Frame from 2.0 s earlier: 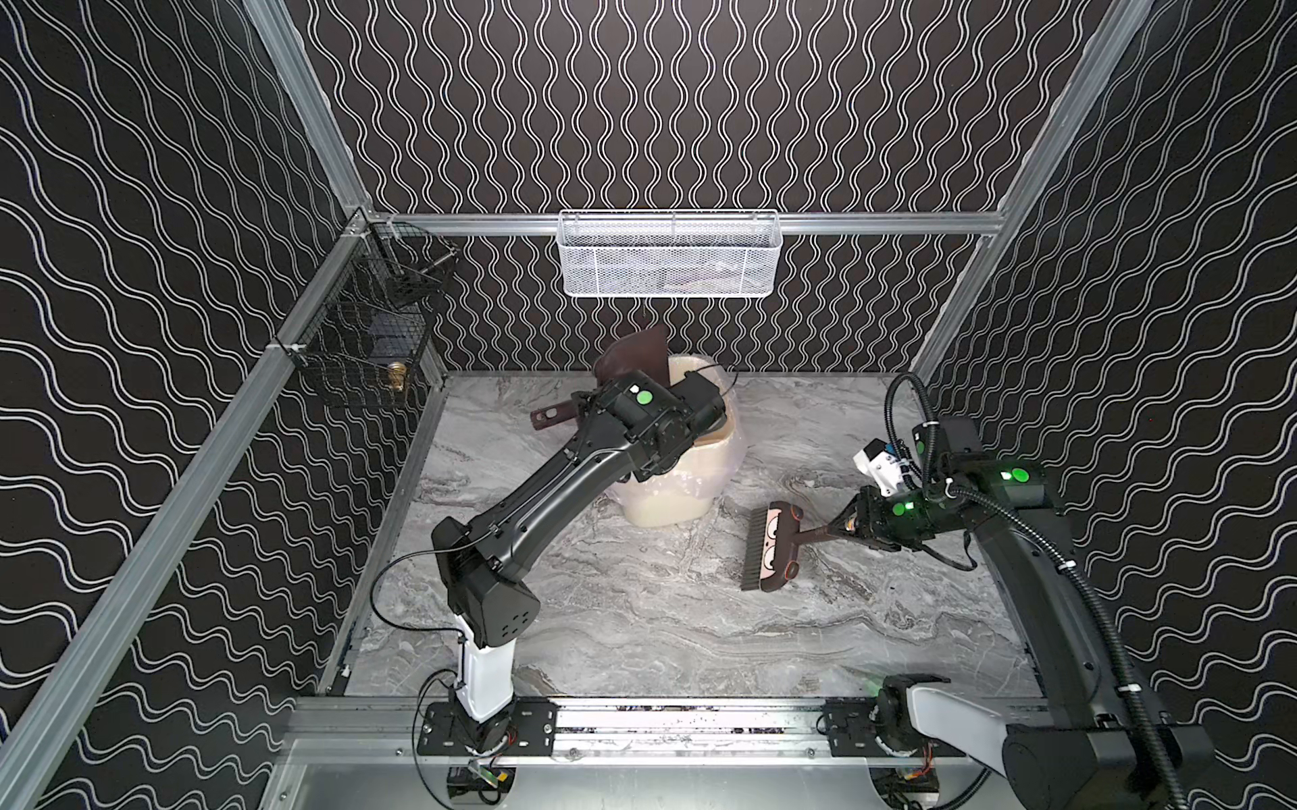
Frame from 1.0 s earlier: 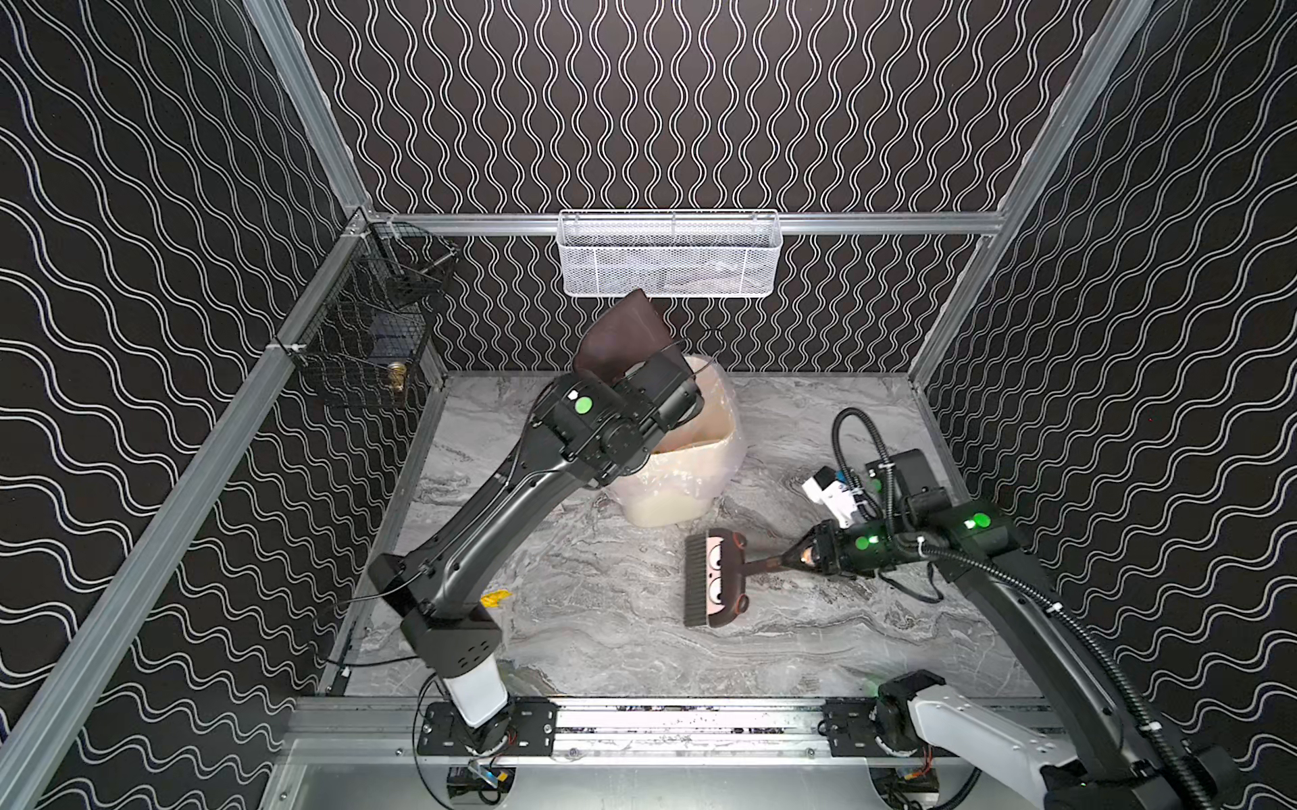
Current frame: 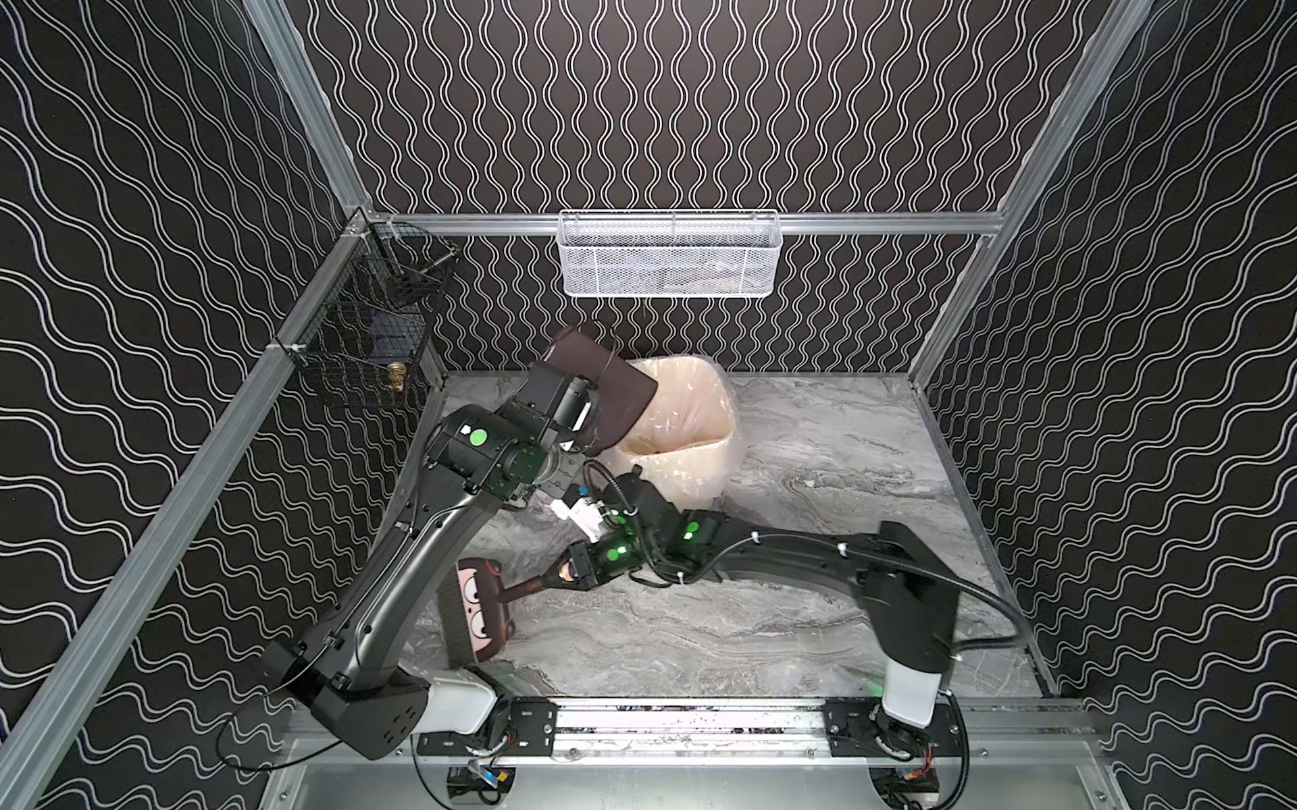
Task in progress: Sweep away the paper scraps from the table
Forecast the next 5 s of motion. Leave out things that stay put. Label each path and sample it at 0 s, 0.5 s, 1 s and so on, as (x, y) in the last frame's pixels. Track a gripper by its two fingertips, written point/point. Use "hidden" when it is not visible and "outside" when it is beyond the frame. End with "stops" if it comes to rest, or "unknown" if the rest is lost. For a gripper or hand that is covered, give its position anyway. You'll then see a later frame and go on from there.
dark brown dustpan: (596, 395) (597, 398) (599, 399) (610, 403) (654, 436) (698, 521) (688, 599) (680, 656) (686, 665) stops
brown hand brush: (496, 601) (528, 607) (590, 604) (655, 593) (682, 587) (738, 594) (783, 570) (810, 565) (798, 573) (782, 587) (734, 618)
yellow paper scrap: hidden hidden hidden hidden hidden hidden (734, 627) (734, 626) (734, 626) (734, 626) (695, 638)
robot's left gripper: (542, 451)/(558, 461) (541, 454)/(556, 464) (540, 456)/(555, 466) (547, 454)/(562, 463) (594, 475)/(606, 488) (633, 556)/(642, 572) (611, 632)/(620, 649) (605, 665)/(613, 682) (621, 664)/(629, 681) stops
robot's right gripper: (546, 576)/(551, 573) (545, 584)/(551, 583) (648, 599)/(654, 600) (677, 574)/(685, 574) (720, 569)/(728, 570) (774, 579)/(782, 580) (823, 554)/(833, 555) (830, 546)/(841, 546) (812, 554)/(822, 552) (792, 565)/(803, 562) (746, 580)/(755, 576)

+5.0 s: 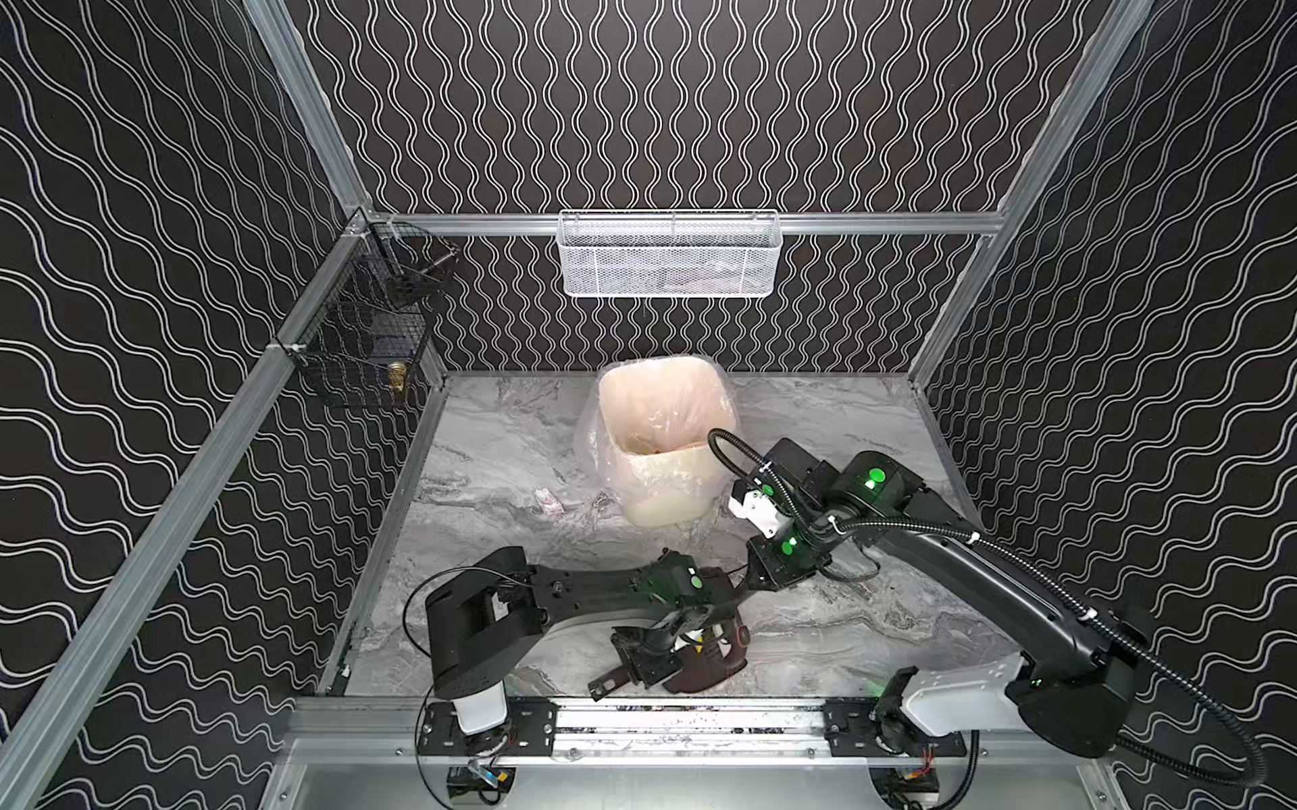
dark brown dustpan: (691, 658) (698, 639) (691, 591) (659, 526) (636, 468) (623, 423) (638, 395) (639, 380) (645, 385) (631, 389) (617, 392)
brown hand brush: (734, 618) (775, 577) (811, 535) (809, 524) (804, 530) (802, 538) (801, 547) (797, 560) (792, 567) (698, 563) (605, 560)
yellow paper scrap: (695, 638) (695, 638) hidden hidden (632, 485) (613, 435) hidden hidden hidden hidden hidden
robot's left gripper: (628, 666)/(636, 681) (636, 651)/(645, 666) (626, 625)/(637, 640) (599, 580)/(613, 592) (552, 506)/(568, 512) (554, 451)/(569, 459) (570, 422)/(581, 435) (589, 403)/(592, 419) (593, 396)/(592, 412) (576, 411)/(586, 425) (552, 444)/(566, 456)
robot's right gripper: (746, 580)/(755, 576) (798, 558)/(808, 555) (843, 522)/(853, 522) (847, 513)/(856, 515) (842, 510)/(851, 512) (841, 516)/(850, 518) (839, 529)/(847, 531) (833, 546)/(841, 548) (837, 552)/(846, 555) (768, 570)/(774, 572) (649, 572)/(655, 572)

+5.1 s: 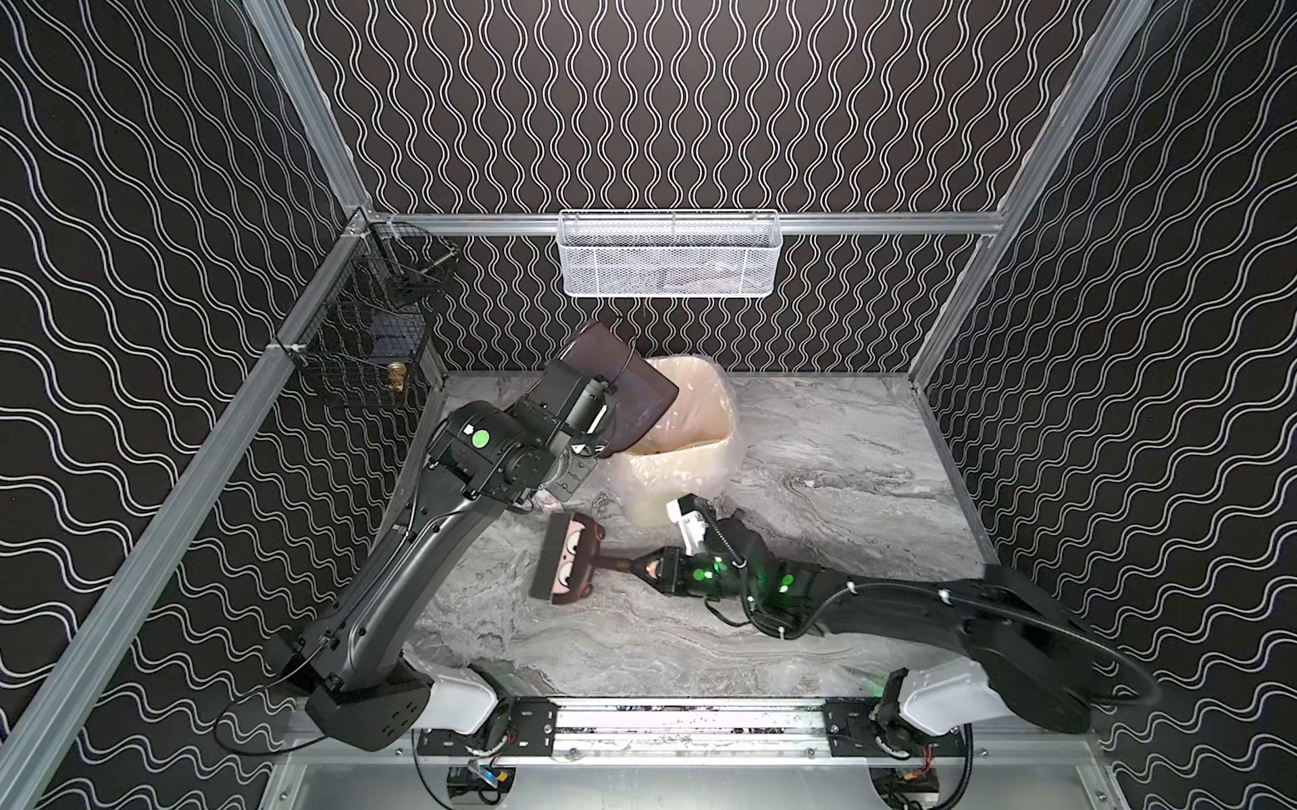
dark brown dustpan: (614, 393) (614, 398) (612, 399) (614, 405) (616, 412) (635, 449) (690, 536) (703, 604) (711, 638) (711, 629) (709, 621)
brown hand brush: (586, 559) (552, 522) (571, 529) (608, 550) (645, 571) (685, 575) (758, 576) (800, 542) (815, 516) (793, 538) (764, 567)
pale pink paper scrap: (547, 500) hidden hidden hidden hidden hidden hidden hidden (748, 567) hidden hidden
robot's left gripper: (551, 447)/(566, 458) (550, 453)/(564, 464) (547, 453)/(561, 465) (548, 461)/(562, 472) (551, 463)/(566, 475) (578, 496)/(591, 509) (618, 575)/(627, 591) (629, 635)/(638, 650) (646, 647)/(654, 663) (653, 641)/(660, 656) (648, 626)/(655, 639)
robot's right gripper: (633, 561)/(638, 561) (591, 521)/(596, 523) (601, 527)/(606, 532) (673, 563)/(678, 567) (691, 562)/(698, 563) (724, 563)/(731, 564) (790, 569)/(799, 571) (827, 537)/(838, 539) (823, 506)/(834, 505) (802, 523)/(812, 521) (773, 536)/(782, 533)

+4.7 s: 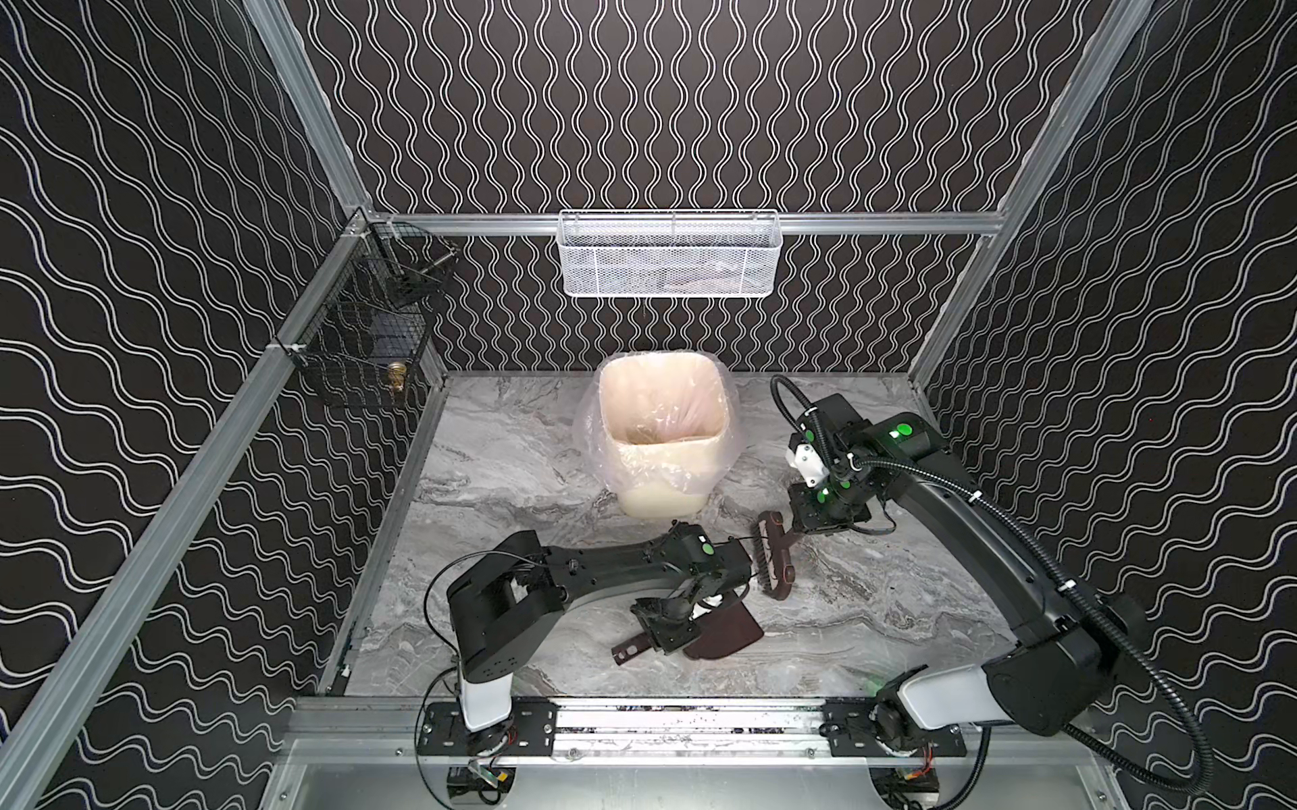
dark brown dustpan: (711, 626) (707, 618) (707, 610) (715, 583) (687, 508) (625, 432) (614, 397) (624, 391) (618, 373) (626, 368) (609, 382)
brown hand brush: (784, 547) (750, 581) (774, 563) (821, 510) (813, 502) (806, 499) (805, 506) (809, 522) (811, 541) (814, 544) (821, 531)
robot's left gripper: (650, 633)/(658, 648) (644, 627)/(652, 640) (644, 623)/(652, 636) (651, 612)/(660, 627) (625, 558)/(640, 569) (572, 491)/(588, 498) (567, 441)/(582, 447) (562, 424)/(574, 435) (571, 405)/(578, 421) (581, 393)/(583, 408) (574, 381)/(581, 396)
robot's right gripper: (795, 525)/(805, 522) (760, 548)/(769, 545) (793, 538)/(802, 536) (849, 496)/(859, 497) (849, 490)/(858, 492) (846, 487)/(855, 489) (845, 494)/(853, 496) (847, 508)/(856, 510) (847, 524)/(856, 527) stops

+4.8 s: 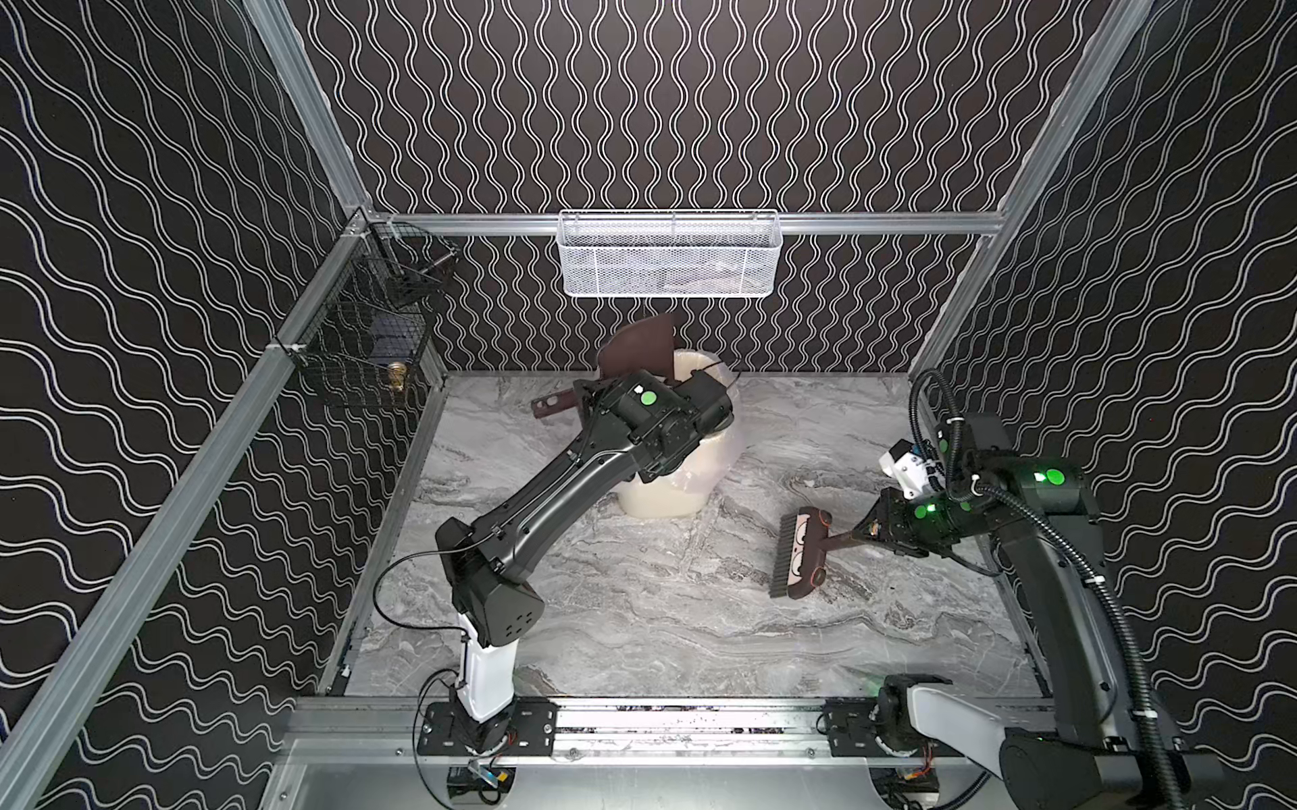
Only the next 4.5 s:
dark brown dustpan: (630, 364) (578, 409) (534, 452) (539, 486) (550, 500) (552, 513) stops
brown hand brush: (817, 547) (828, 508) (836, 476) (829, 496) (821, 509) (814, 521) stops
robot's left gripper: (578, 386)/(581, 402) (526, 423)/(540, 435) (500, 521)/(517, 525) (529, 539)/(543, 537) (548, 547)/(561, 543) (545, 559)/(559, 555) (516, 527)/(567, 517) (500, 493)/(553, 499) (512, 476)/(560, 484) (513, 487)/(560, 495)
robot's right gripper: (854, 532)/(864, 534) (849, 500)/(858, 503) (869, 472)/(877, 477) (861, 500)/(867, 507) (857, 518)/(862, 525) (863, 522)/(892, 561) (876, 476)/(922, 503) (851, 494)/(898, 502) (839, 488)/(887, 491) (846, 477)/(896, 481)

